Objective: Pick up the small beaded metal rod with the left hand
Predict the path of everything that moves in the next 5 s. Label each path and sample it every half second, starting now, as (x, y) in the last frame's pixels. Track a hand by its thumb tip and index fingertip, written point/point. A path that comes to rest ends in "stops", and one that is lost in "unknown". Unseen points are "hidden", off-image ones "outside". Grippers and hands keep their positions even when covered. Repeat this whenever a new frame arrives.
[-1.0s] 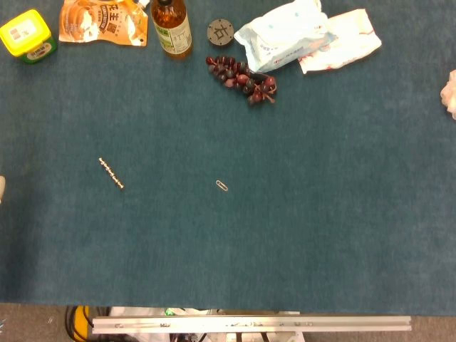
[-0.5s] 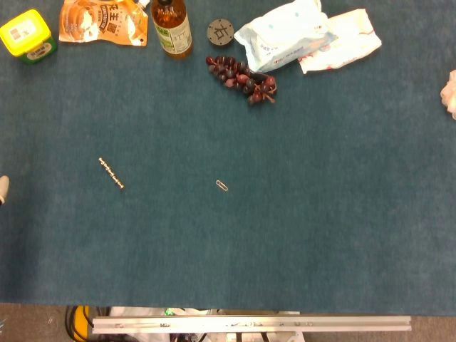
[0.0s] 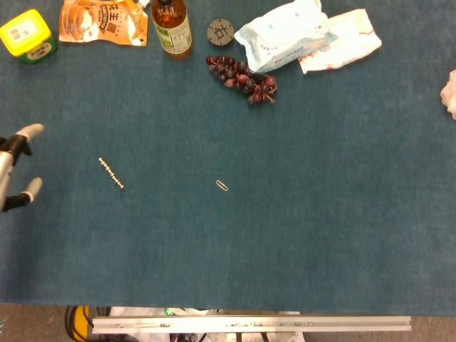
left robot hand: (38, 180)/(41, 127) (72, 179)/(90, 138) (88, 174)/(103, 150) (95, 175)/(106, 157) (99, 176)/(107, 160) (97, 179)/(105, 163) (93, 184)/(98, 169) (100, 181)/(104, 169) (104, 179)/(106, 169) (106, 177)/(106, 170) (109, 172)/(108, 166)

